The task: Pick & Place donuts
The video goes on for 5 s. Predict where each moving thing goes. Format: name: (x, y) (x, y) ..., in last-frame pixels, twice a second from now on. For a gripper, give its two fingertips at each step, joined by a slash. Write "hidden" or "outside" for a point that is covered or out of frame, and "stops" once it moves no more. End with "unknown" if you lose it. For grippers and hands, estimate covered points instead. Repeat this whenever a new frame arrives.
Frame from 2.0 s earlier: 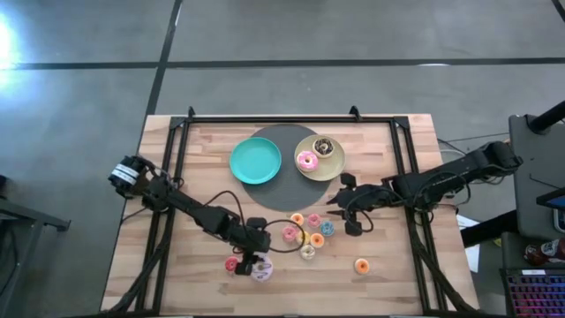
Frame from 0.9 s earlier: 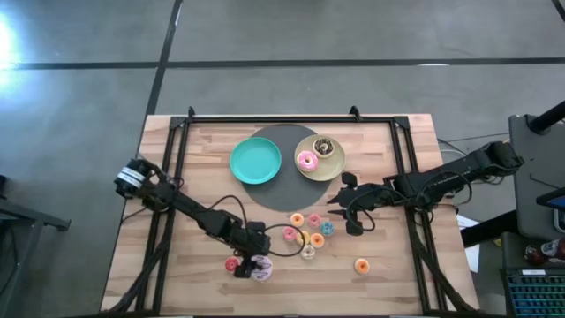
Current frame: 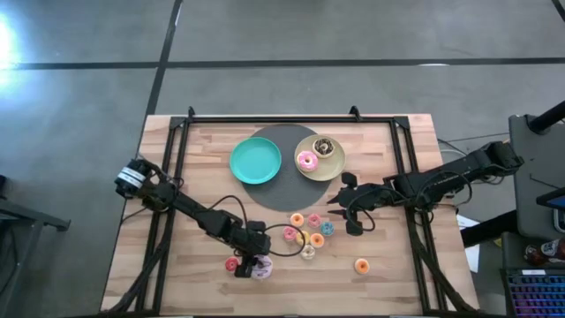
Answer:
large purple donut: (260, 267) (262, 265) (273, 251) (290, 206) (310, 166) (326, 162) stops
robot's left gripper: (264, 256)/(262, 263) (266, 255)/(265, 261) (275, 243)/(273, 249) (290, 193)/(290, 199) (306, 149)/(308, 154) (326, 152)/(328, 157) (325, 153)/(327, 158) (327, 154)/(329, 158) (327, 154)/(329, 158) (326, 152)/(329, 159) (326, 146)/(329, 154)

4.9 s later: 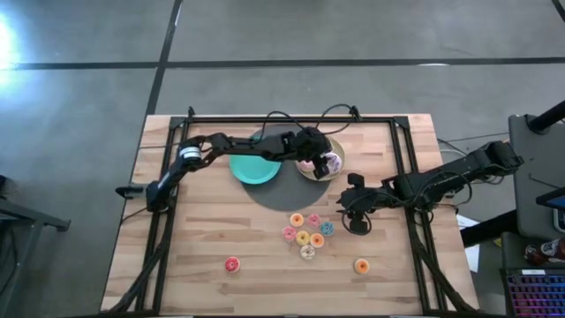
small red donut: (232, 264) (232, 264) (232, 264) (232, 264) (232, 264) (232, 264) (232, 264) (231, 263) (232, 260) (237, 222) (242, 170)
robot's left gripper: (326, 149)/(329, 156) (301, 161)/(303, 170) (266, 198)/(267, 207) (243, 239)/(242, 249) (237, 259)/(237, 268) (232, 255)/(232, 265) (232, 257)/(232, 266) (232, 258)/(232, 263) (232, 258)/(232, 262) (237, 222)/(237, 226) (237, 153)/(238, 156)
robot's right gripper: (337, 211)/(337, 204) (337, 209)/(337, 203) (326, 211)/(326, 205) (320, 218)/(320, 212) stops

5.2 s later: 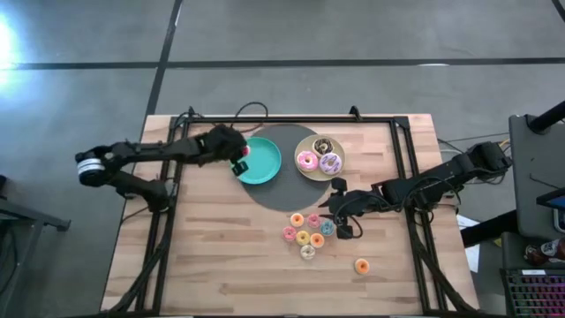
small orange donut: (361, 266) (361, 266) (361, 266) (361, 266) (361, 266) (361, 266) (362, 267) (362, 268) (356, 263) (346, 254) (335, 245)
robot's left gripper: (242, 146)/(243, 149) (247, 143)/(248, 146) (247, 142)/(250, 146) (244, 144)/(247, 151) (244, 170)/(247, 178) (249, 175)/(252, 183) stops
robot's right gripper: (319, 215)/(319, 208) (320, 215)/(319, 208) (320, 215)/(319, 208) (320, 214)/(319, 208) (335, 228)/(335, 222) (358, 256)/(358, 250) (364, 263)/(364, 257) (364, 269)/(365, 258) (362, 270)/(363, 261) (356, 259)/(356, 257) (335, 240)/(335, 240)

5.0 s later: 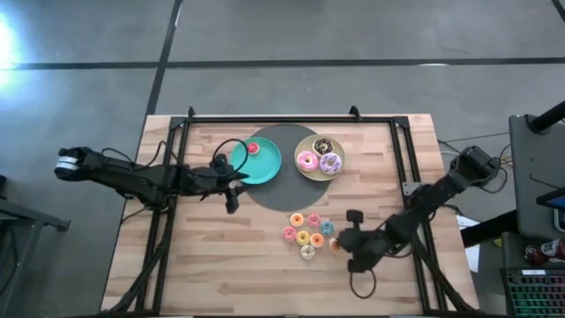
small orange donut: (335, 245) (308, 212) (281, 180) (260, 153) (264, 147) (264, 146) (264, 147) (263, 149) (261, 152) (266, 155) (269, 156)
robot's left gripper: (249, 177)/(252, 185) (244, 196)/(246, 205) (239, 202)/(241, 211) stops
robot's right gripper: (335, 240)/(335, 240) (303, 195)/(303, 195) (271, 171)/(271, 171) (264, 151)/(264, 151) (267, 144)/(267, 144) (266, 144)/(267, 142) (266, 146)/(267, 141) (264, 149)/(266, 144) (263, 146)/(266, 140) (262, 147)/(264, 141) (273, 156)/(275, 150)

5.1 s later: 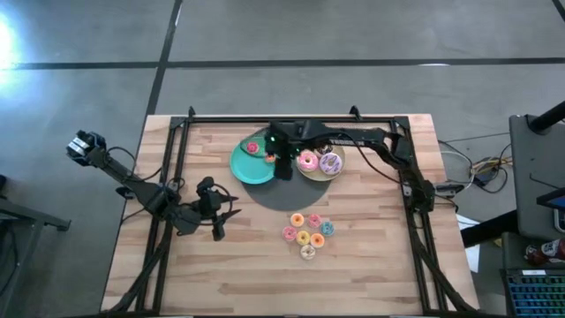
small blue donut: (327, 229) (327, 229) (327, 229) (327, 229) (327, 229) (327, 229) (327, 229) (327, 229) (328, 230) (323, 226) (310, 214)
robot's right gripper: (277, 162)/(279, 156) (303, 192)/(303, 185) (326, 215)/(327, 207) (328, 230)/(328, 220) (327, 235)/(327, 221) (327, 233)/(327, 219) (326, 236)/(326, 220) (326, 236)/(327, 220) (326, 234)/(327, 220) (326, 232)/(326, 220) (308, 217)/(307, 205)

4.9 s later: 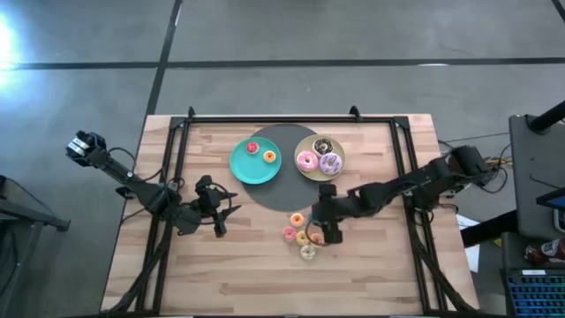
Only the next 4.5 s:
small blue donut: (316, 220) (288, 190) (279, 175) (270, 160) (260, 145) stops
robot's left gripper: (238, 195)/(241, 204) (238, 195)/(241, 204) (238, 195)/(241, 204) (238, 195)/(241, 204) (238, 195)/(241, 204) (238, 195)/(241, 204) (238, 195)/(241, 204) (238, 195)/(241, 204) (246, 204)/(248, 213) (272, 221)/(272, 230)
robot's right gripper: (314, 223)/(313, 211) (286, 193)/(285, 181) (260, 174)/(259, 163) (256, 158)/(256, 148) (260, 152)/(262, 143) (261, 151)/(264, 140) (260, 148)/(263, 136) (274, 175)/(274, 162) (304, 195)/(304, 182) (324, 207)/(324, 194)

